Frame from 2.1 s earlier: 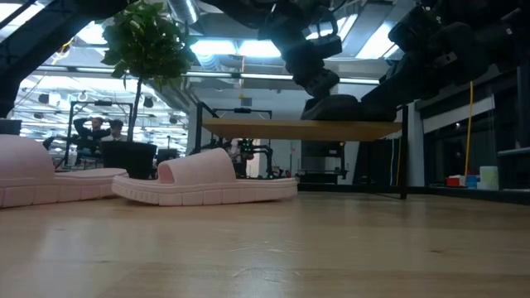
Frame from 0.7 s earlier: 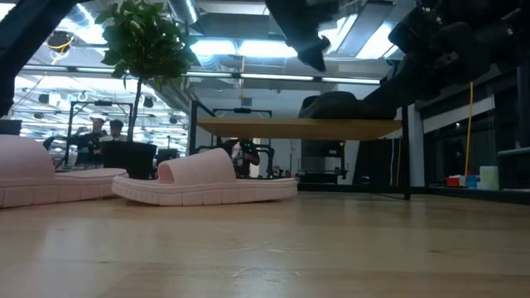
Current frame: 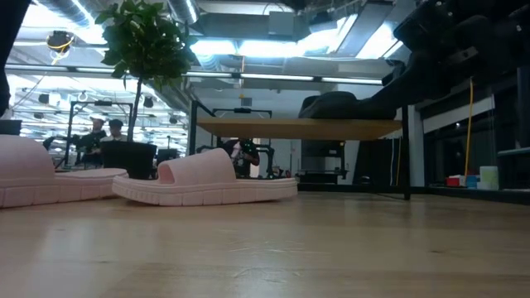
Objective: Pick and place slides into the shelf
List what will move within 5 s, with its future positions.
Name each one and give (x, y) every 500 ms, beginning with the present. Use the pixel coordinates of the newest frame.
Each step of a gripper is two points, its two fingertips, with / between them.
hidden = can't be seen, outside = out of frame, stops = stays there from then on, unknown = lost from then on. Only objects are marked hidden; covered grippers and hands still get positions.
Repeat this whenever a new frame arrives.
robot's left gripper: (299, 10)/(304, 10) (267, 33)/(273, 33) (214, 41)/(218, 38) (183, 60)/(183, 56) (171, 77)/(167, 73) (167, 80)/(160, 74) (162, 78)/(151, 69) (159, 75)/(146, 65) (140, 70)/(123, 50) (160, 70)/(150, 55) (165, 8)/outside
robot's right gripper: (376, 102)/(375, 103) (390, 104)/(389, 104) (380, 61)/(378, 62) (358, 74)/(356, 75) (335, 100)/(334, 101) (331, 85)/(331, 86) (328, 88)/(328, 89) stops

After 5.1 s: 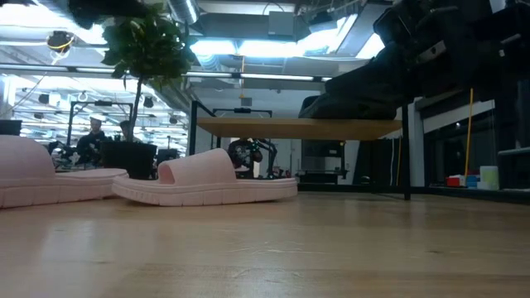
robot's left gripper: (148, 12)/outside outside outside (82, 41)/(82, 41) outside outside outside outside outside outside outside

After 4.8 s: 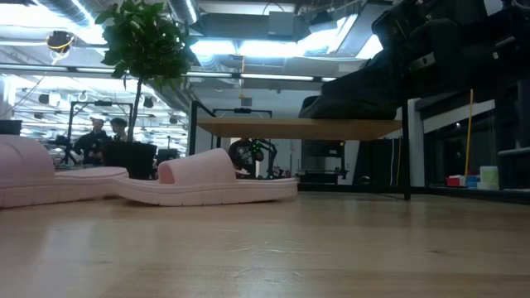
pink slide sandal: (43, 175) (46, 175) (51, 173) (53, 173) (54, 174) stops
robot's left gripper: outside outside outside outside outside outside outside outside (7, 154)/outside (25, 151)/(13, 167) (20, 158)/(19, 158)
robot's right gripper: (325, 91)/(324, 92) (325, 91)/(324, 92) (325, 91)/(324, 92) (326, 95)/(325, 95) (326, 95)/(325, 95) (326, 95)/(325, 96) (329, 108)/(328, 109) stops

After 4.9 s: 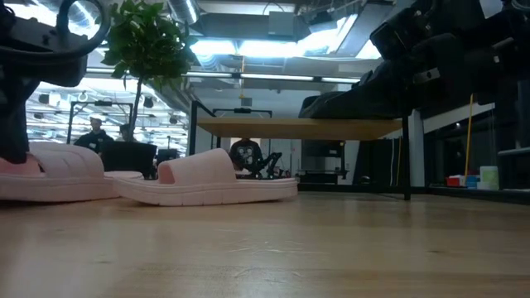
pink slide sandal: (58, 175) (55, 165) (60, 161) (67, 127) (122, 86) (164, 72) (201, 65) (234, 60) (250, 62) (255, 78) (252, 89)
pink slide sandal: (204, 182) (204, 182) (204, 182) (208, 182) (222, 183) stops
robot's left gripper: (21, 159)/(20, 160) (15, 135)/(15, 136) (35, 128)/(35, 128) (67, 87)/(67, 87) (117, 44)/(117, 44) outside (193, 22)/(193, 22) (227, 29)/(227, 29) (242, 32)/(242, 32) (247, 46)/(247, 46) (246, 59)/(246, 59)
robot's right gripper: (329, 108)/(328, 109) (329, 108)/(328, 109) (328, 107)/(328, 107) (328, 107)/(328, 107) (328, 107)/(328, 107) (328, 107)/(328, 107) (328, 107)/(328, 107) (326, 110)/(326, 110) (329, 118)/(328, 118) stops

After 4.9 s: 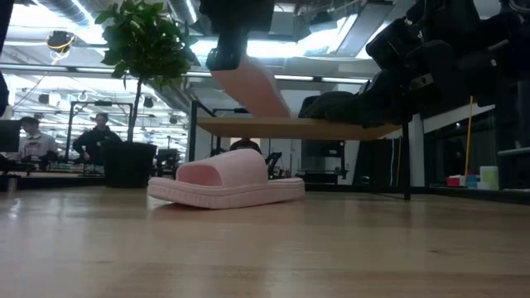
pink slide sandal: (253, 89) (251, 90) (251, 92) (252, 97) (252, 103) stops
robot's left gripper: (246, 58)/(246, 58) (247, 67)/(247, 67) (252, 69)/(251, 73) (259, 71)/(257, 78) (258, 69)/(257, 76) (253, 56)/(253, 63) (232, 10)/(234, 11) (231, 43)/(233, 44) (237, 47)/(240, 47) (242, 84)/(244, 85) (235, 86)/(238, 88)

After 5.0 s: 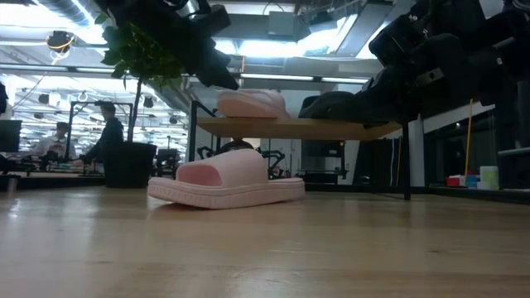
pink slide sandal: (253, 104) (253, 104) (253, 104) (253, 104) (253, 103) (254, 102) (252, 101) (255, 96) (266, 94) stops
robot's left gripper: (235, 86)/(238, 88) (230, 91)/(232, 94) (230, 92)/(232, 95) (228, 95)/(230, 99) (232, 96)/(234, 99) (237, 94)/(239, 96) (230, 93)/(230, 93) (232, 79)/(232, 79) (242, 77)/(242, 77) (241, 73)/(241, 73) (246, 85)/(246, 85)

